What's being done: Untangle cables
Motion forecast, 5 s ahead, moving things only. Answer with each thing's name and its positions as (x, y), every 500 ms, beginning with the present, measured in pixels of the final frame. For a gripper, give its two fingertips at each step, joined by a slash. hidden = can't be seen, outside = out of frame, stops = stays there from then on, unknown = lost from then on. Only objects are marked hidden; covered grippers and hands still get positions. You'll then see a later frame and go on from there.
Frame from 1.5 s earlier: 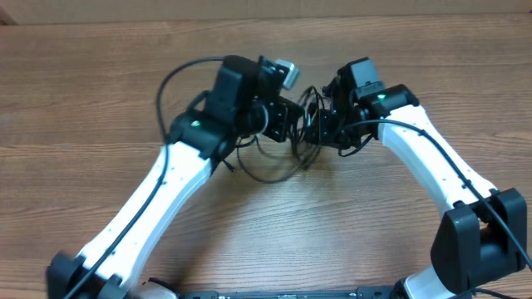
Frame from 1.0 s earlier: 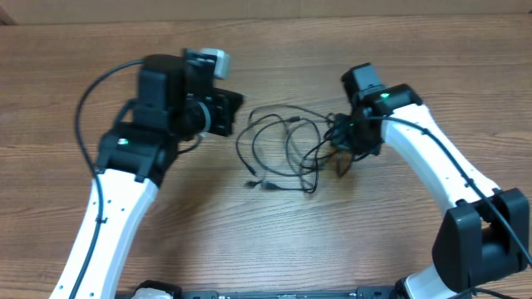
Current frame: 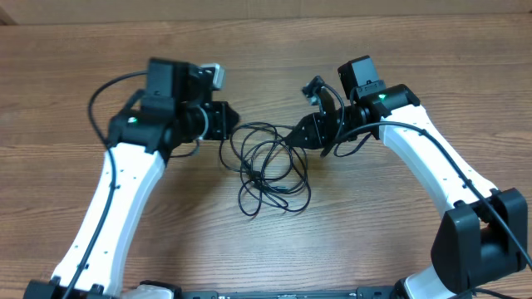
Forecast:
black cable 1: (268, 168) (271, 171) (274, 174) (274, 149) (276, 134) (278, 135) (278, 135) (278, 135) (278, 135) (279, 136) (280, 130)
black cable 2: (266, 169) (268, 169) (269, 169) (275, 138) (270, 91) (250, 93) (221, 104) (189, 120) (186, 139) (181, 138) (181, 138)
black cable 3: (270, 171) (273, 174) (275, 176) (274, 150) (274, 128) (272, 126) (267, 124) (262, 122) (266, 127) stops
robot's left gripper: (234, 118)/(239, 118) (263, 143)/(275, 144) (279, 152)/(285, 153) (292, 100)/(292, 100) (281, 48)/(281, 48) (252, 50)/(252, 51) (197, 43)/(198, 43) (152, 52)/(183, 48) (246, 100)/(269, 100) (279, 129)/(298, 124) (301, 129)/(302, 129)
robot's right gripper: (289, 142)/(294, 141) (335, 137)/(354, 142) (342, 135)/(362, 142) (337, 136)/(358, 143) (305, 118)/(321, 122) (302, 118)/(316, 122) (310, 119)/(332, 126) (324, 125)/(352, 134) (326, 130)/(356, 139) (330, 133)/(361, 142) (331, 135)/(362, 144)

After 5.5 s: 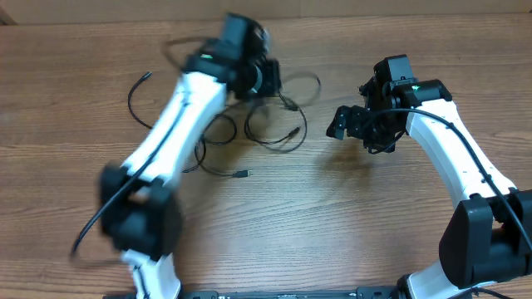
black cable 1: (284, 98) (254, 66) (251, 69) (253, 72) (278, 101) (386, 113) (512, 120) (492, 137) (461, 154) (445, 161) (439, 160)
black cable 3: (258, 125) (254, 123) (254, 123) (254, 123) (254, 123) (261, 124) (270, 126) stops
robot's left gripper: (279, 82)/(279, 82) (252, 46)/(252, 46) (256, 47)/(256, 47) (256, 47)/(256, 47) (214, 64)/(241, 58) (194, 87)/(227, 78) (199, 102)/(231, 94) (202, 108)/(232, 99) (207, 106)/(227, 101) stops
robot's right gripper: (330, 134)/(363, 143) (306, 112)/(336, 120) (269, 106)/(297, 102) (280, 87)/(280, 87) (312, 114)/(312, 114) (465, 54)/(465, 54) outside outside (529, 116)/(529, 116) outside (469, 110)/(486, 123)

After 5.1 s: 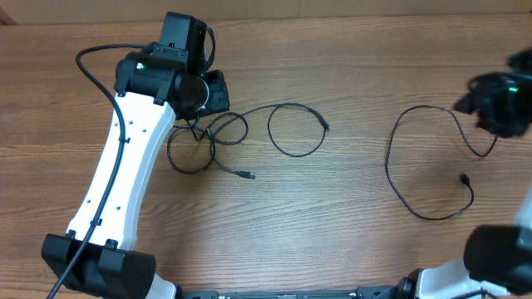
black cable 1: (437, 159) (437, 159) (437, 159) (439, 161) (479, 145) (478, 137) (457, 137) stops
black cable 2: (181, 138) (181, 138) (181, 138) (181, 138) (181, 138) (181, 138) (181, 138) (181, 138) (181, 138) (182, 138) (195, 125)
robot's left gripper: (209, 105)/(226, 101) (208, 105)/(226, 101) (207, 106)/(227, 100) (207, 106)/(227, 100) (208, 106)/(226, 100) (207, 106)/(227, 100) (183, 117)/(221, 108) (168, 125)/(212, 115) (192, 131)/(217, 124) (190, 131)/(209, 126) (196, 126)/(196, 126)
robot's right gripper: (450, 109)/(469, 121) (401, 108)/(421, 117) (388, 127)/(408, 137) (392, 147)/(392, 147) (521, 93)/(521, 93) (483, 79)/(521, 101) (428, 81)/(461, 99) (373, 91)/(414, 104) (351, 94)/(392, 105) (352, 94)/(393, 105) (351, 90)/(392, 100)

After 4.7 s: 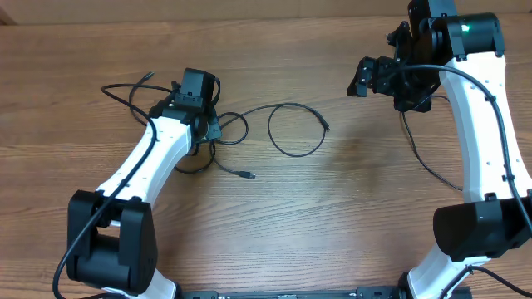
black cable 2: (182, 138) (204, 116) (236, 99) (256, 83) (256, 83) (288, 92) (320, 101) (339, 106) stops
black cable 3: (270, 126) (278, 125) (289, 124) (295, 123) (297, 123) (304, 125) (311, 127) (316, 128) stops
robot's left gripper: (198, 131)/(200, 130) (213, 87)/(213, 87) (242, 47)/(242, 47) (253, 47)/(254, 47) (254, 49)/(254, 49) (233, 61)/(233, 61) (146, 52)/(146, 52) (173, 76)/(173, 76) (216, 98)/(232, 95) (258, 117)/(275, 115) (261, 130)/(276, 126)
robot's right gripper: (352, 94)/(393, 105) (350, 82)/(390, 92) (337, 94)/(376, 102) (300, 109)/(336, 109) (292, 79)/(318, 77) (366, 91)/(366, 91) (423, 100)/(423, 100) (361, 95)/(381, 100) (353, 107)/(382, 114) (353, 110)/(382, 118) (353, 112)/(383, 119)

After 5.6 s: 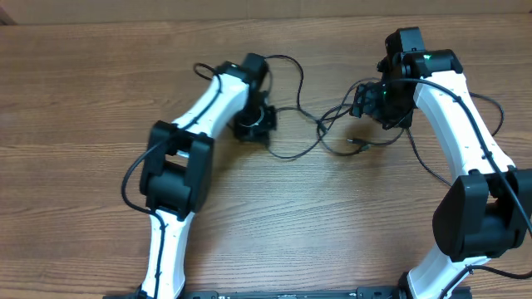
black cable 2: (338, 107) (318, 106) (298, 105) (283, 104) (278, 105) (278, 106) (278, 106) (290, 108) (319, 111) (377, 108) (447, 132)
black cable 3: (313, 132) (295, 126) (277, 120) (265, 116) (263, 115) (263, 115) (263, 115) (259, 115) (251, 116) (244, 122) (249, 126)
robot's left gripper: (268, 141)/(269, 141) (234, 57)/(234, 57) (229, 30)/(229, 30) outside outside outside outside outside (217, 26)/(217, 25) (179, 65)/(179, 65) (189, 67)/(189, 67)
robot's right gripper: (353, 113)/(383, 121) (346, 107)/(377, 116) (330, 111)/(362, 120) (274, 129)/(302, 116) (257, 130)/(281, 111) (255, 136)/(277, 118) (260, 137)/(271, 127) (268, 128)/(268, 128) (309, 117)/(309, 117) (434, 62)/(434, 62) (500, 75)/(504, 78)

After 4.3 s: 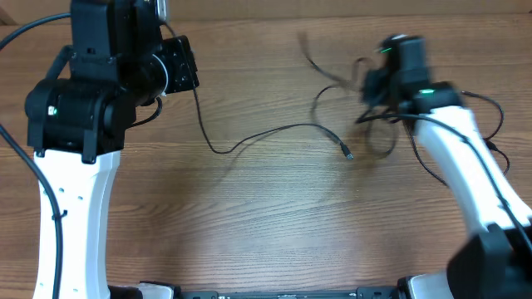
black cable 2: (349, 98) (419, 122) (461, 136) stops
black cable 3: (243, 120) (247, 124) (262, 124) (284, 137) (288, 159) stops
robot's left gripper: (190, 58)/(190, 58) (179, 66)/(179, 66) (237, 53)/(237, 53) (282, 74)/(310, 77) (206, 81)/(237, 77) (183, 83)/(221, 76) (177, 83)/(216, 77) (174, 83)/(213, 77) stops
robot's right gripper: (381, 81)/(381, 81) (489, 70)/(489, 70) (451, 67)/(472, 79) (437, 75)/(458, 88) (370, 90)/(402, 99) (297, 147)/(326, 142) (287, 142)/(288, 142) (263, 116)/(265, 116) (243, 141)/(261, 138) (253, 140)/(269, 140) (251, 136)/(265, 139)

